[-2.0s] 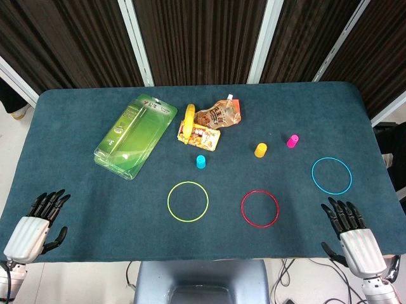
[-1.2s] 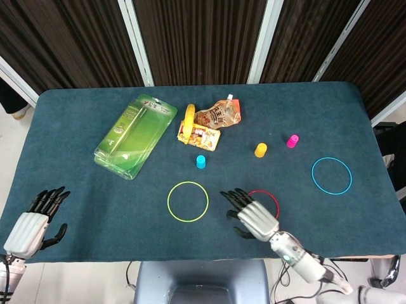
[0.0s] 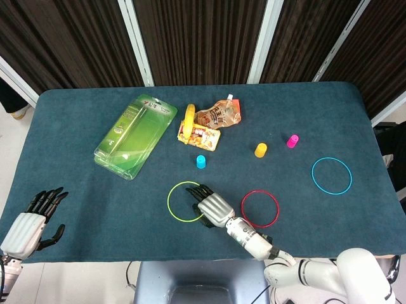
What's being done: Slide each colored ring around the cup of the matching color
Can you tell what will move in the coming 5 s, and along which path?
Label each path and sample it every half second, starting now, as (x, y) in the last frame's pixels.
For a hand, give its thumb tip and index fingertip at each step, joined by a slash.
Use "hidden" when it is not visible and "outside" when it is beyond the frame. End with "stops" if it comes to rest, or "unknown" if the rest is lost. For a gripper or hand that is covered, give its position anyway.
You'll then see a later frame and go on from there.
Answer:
yellow-green ring: (188, 201) (188, 200) (189, 199) (185, 188) (192, 161) (188, 166) stops
right robot hand: (199, 217)/(194, 208) (198, 215)/(193, 207) (198, 215)/(193, 207) (195, 205)/(190, 196) (199, 179)/(195, 168) (200, 186)/(191, 171) (248, 221)/(238, 210) (275, 227)/(270, 218) (272, 225)/(267, 217) stops

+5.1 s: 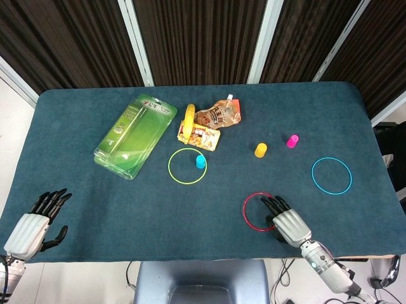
red ring: (261, 212) (260, 212) (259, 210) (255, 192) (255, 162) (258, 152) (260, 159) (263, 162) stops
left robot hand: (66, 226)/(71, 194) (66, 225)/(71, 193) (65, 225)/(70, 193) (65, 225)/(70, 194) (66, 225)/(71, 193) (67, 225)/(72, 193) (68, 226)/(73, 193) (70, 227)/(76, 195) (74, 231)/(82, 199) stops
right robot hand: (271, 227)/(267, 219) (270, 227)/(266, 219) (268, 226)/(264, 217) (264, 209)/(261, 200) (263, 179)/(260, 170) (266, 166)/(264, 156) (276, 177)/(271, 161) (294, 193)/(288, 171) (332, 203)/(331, 193) (349, 201)/(349, 192) (338, 197)/(338, 188)

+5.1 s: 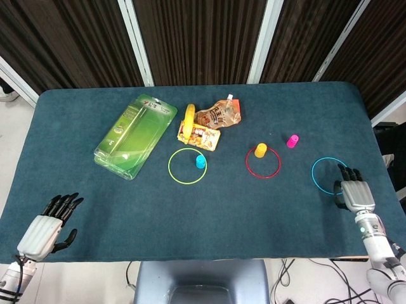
blue ring: (332, 176) (332, 176) (332, 176) (332, 175) (332, 175) (332, 175) (336, 175) (337, 176) (336, 176) (334, 173) (328, 160)
right robot hand: (335, 196)/(335, 187) (336, 195)/(336, 186) (336, 195)/(336, 186) (336, 195)/(336, 186) (337, 194)/(337, 186) (337, 194)/(337, 186) (337, 194)/(337, 186) (336, 194)/(336, 187) (335, 194)/(336, 187) (334, 192)/(334, 184) (331, 180)/(332, 172)

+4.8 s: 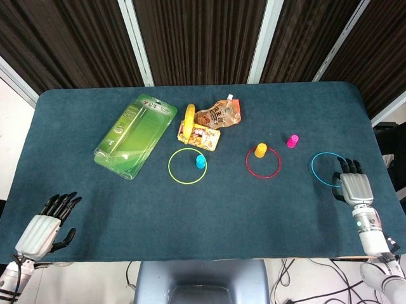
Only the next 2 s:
blue ring: (331, 169) (325, 148) (296, 132) (296, 144) (296, 148)
right robot hand: (333, 188)/(334, 181) (328, 168)/(329, 160) (299, 149)/(300, 140) (302, 158)/(301, 149) (310, 184)/(313, 144)

